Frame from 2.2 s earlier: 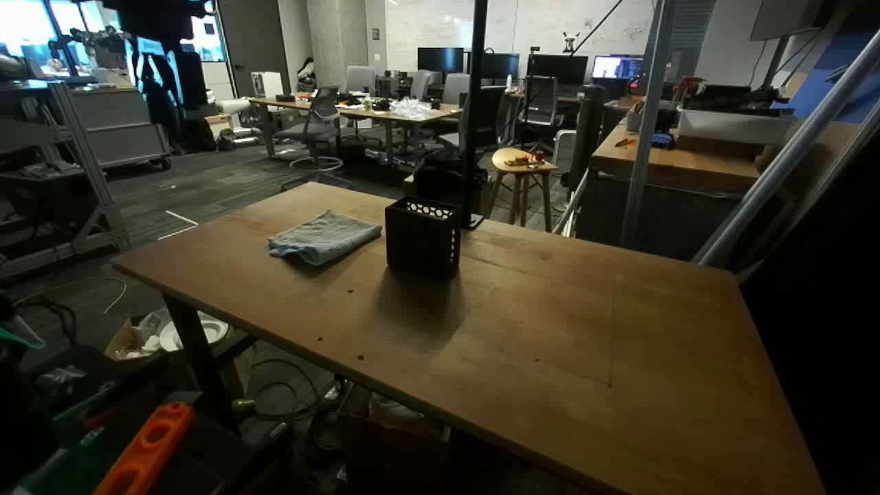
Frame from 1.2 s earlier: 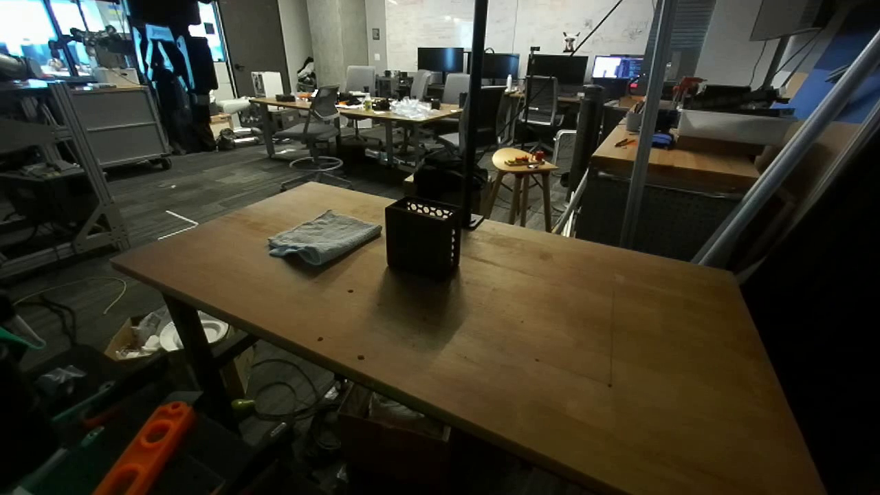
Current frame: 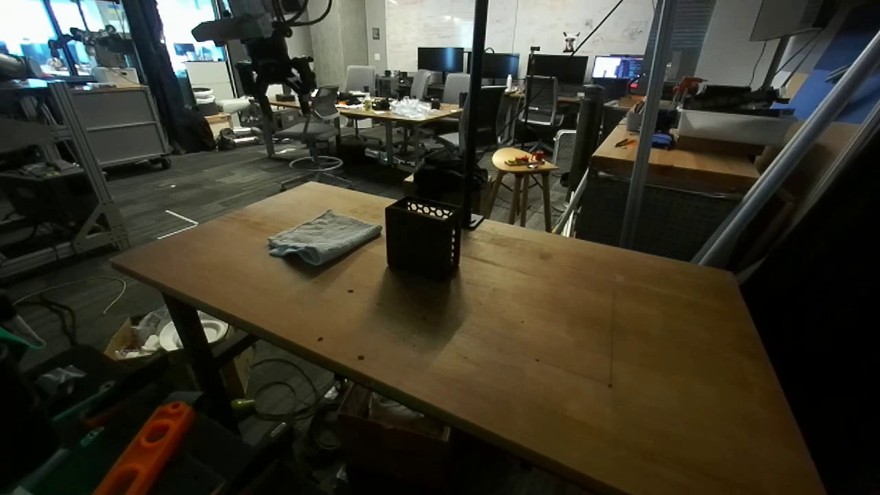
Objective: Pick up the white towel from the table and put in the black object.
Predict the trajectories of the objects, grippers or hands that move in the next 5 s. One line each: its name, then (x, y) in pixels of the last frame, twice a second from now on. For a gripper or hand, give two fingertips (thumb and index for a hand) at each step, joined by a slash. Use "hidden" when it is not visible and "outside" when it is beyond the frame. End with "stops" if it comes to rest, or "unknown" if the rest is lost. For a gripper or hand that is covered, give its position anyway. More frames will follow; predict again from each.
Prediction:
white towel: (325, 238) (325, 238) (325, 238) (324, 238) (317, 240) (310, 242) (306, 242) (307, 235) (318, 211) (352, 193) (386, 182)
gripper: (307, 113)/(272, 115) (336, 149)/(300, 152) (352, 186)/(316, 189) (348, 226)/(311, 225) (338, 243)/(301, 241) (326, 249)/(294, 247) (314, 247)/(302, 246) (307, 235)/(307, 235) (313, 208)/(313, 208) (352, 186)/(352, 186) (393, 178)/(393, 178)

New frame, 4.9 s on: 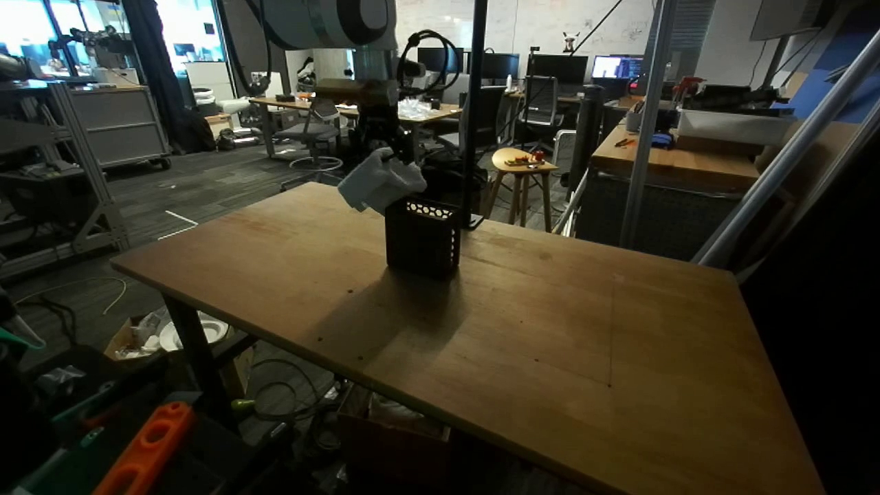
white towel: (381, 182) (401, 182) (408, 195) stops
operator's hand: outside (6, 217)/(24, 222) (27, 234)/(59, 238) (27, 259)/(63, 265) (27, 285)/(66, 293) outside outside outside outside (11, 199)/(38, 203) (25, 231)/(58, 235)
gripper: (385, 178)/(385, 178) (404, 183)/(404, 183) (412, 197)/(412, 197) (427, 211)/(427, 211) (419, 225)/(419, 225) (412, 225)/(412, 225) (419, 214)/(400, 208) (404, 181)/(369, 172) (388, 171)/(368, 167) (398, 171)/(398, 171) (409, 180)/(409, 180)

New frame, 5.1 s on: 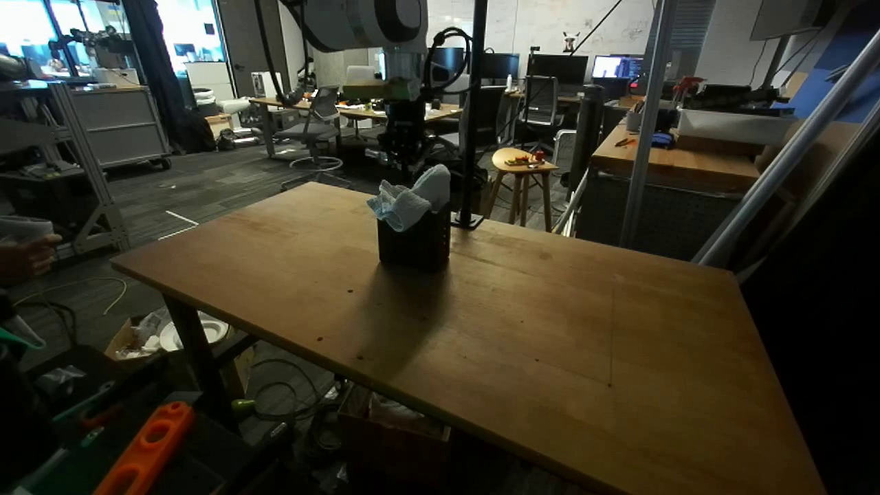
white towel: (410, 201) (408, 206) (390, 213) (373, 215) stops
black perforated holder: (414, 231) (411, 230) (393, 223) (374, 222) stops
operator's hand: (27, 235)/(61, 239) (23, 267)/(58, 272) outside outside outside outside outside outside outside (1, 227)/(15, 233) (1, 242)/(12, 247)
gripper: (409, 183)/(409, 183) (410, 210)/(409, 210) (379, 233)/(379, 233) (365, 232)/(365, 231) (369, 219)/(369, 219) (370, 189)/(370, 189) (366, 182)/(366, 182) (365, 186)/(365, 185) (384, 186)/(383, 186) (388, 190)/(387, 190) (382, 198)/(382, 198)

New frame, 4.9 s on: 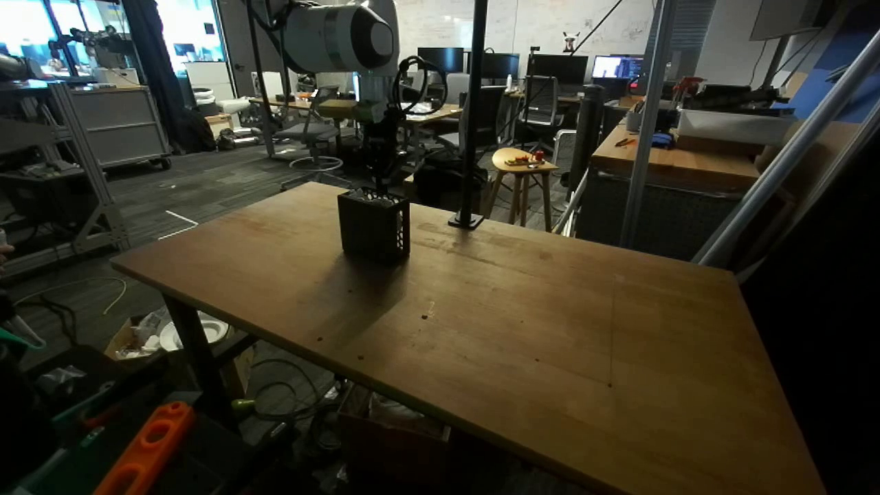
white towel: (374, 219) (374, 219) (367, 219) (359, 219) (354, 219) stops
black perforated holder: (374, 226) (374, 226) (367, 224) (360, 223) stops
gripper: (383, 196)/(383, 196) (374, 213)/(373, 213) (367, 229)/(367, 229) (358, 230)/(358, 230) (353, 230)/(353, 230) (351, 218)/(350, 218) (344, 192)/(344, 192) (338, 189)/(338, 189) (334, 189)/(334, 189) (330, 193)/(330, 193) (330, 199)/(330, 198)

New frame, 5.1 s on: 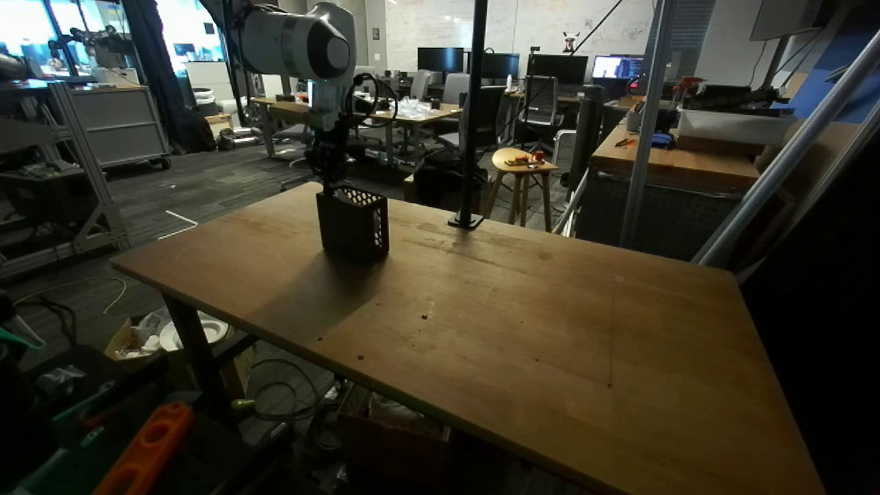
gripper: (330, 199)/(330, 198) (330, 199)/(330, 199) (332, 201)/(332, 201) (343, 218)/(343, 217) (345, 222)/(345, 222) (346, 228)/(346, 228) (345, 229)/(345, 229) (345, 220)/(345, 220) (354, 205)/(353, 205) (357, 206)/(357, 206) (350, 217)/(350, 217)

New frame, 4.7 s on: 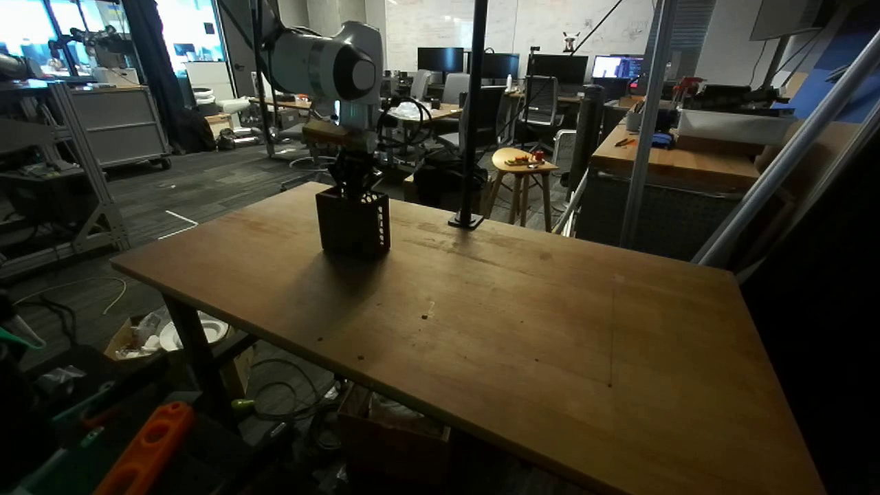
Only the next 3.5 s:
black perforated holder: (353, 221) (351, 220) (348, 219) (344, 219) (339, 222) stops
gripper: (354, 210)/(354, 209) (348, 223)/(348, 223) (345, 225)/(345, 225) (340, 228)/(340, 228) (338, 229)/(338, 229) (330, 221)/(330, 220) (339, 184)/(339, 184) (334, 169)/(324, 166)

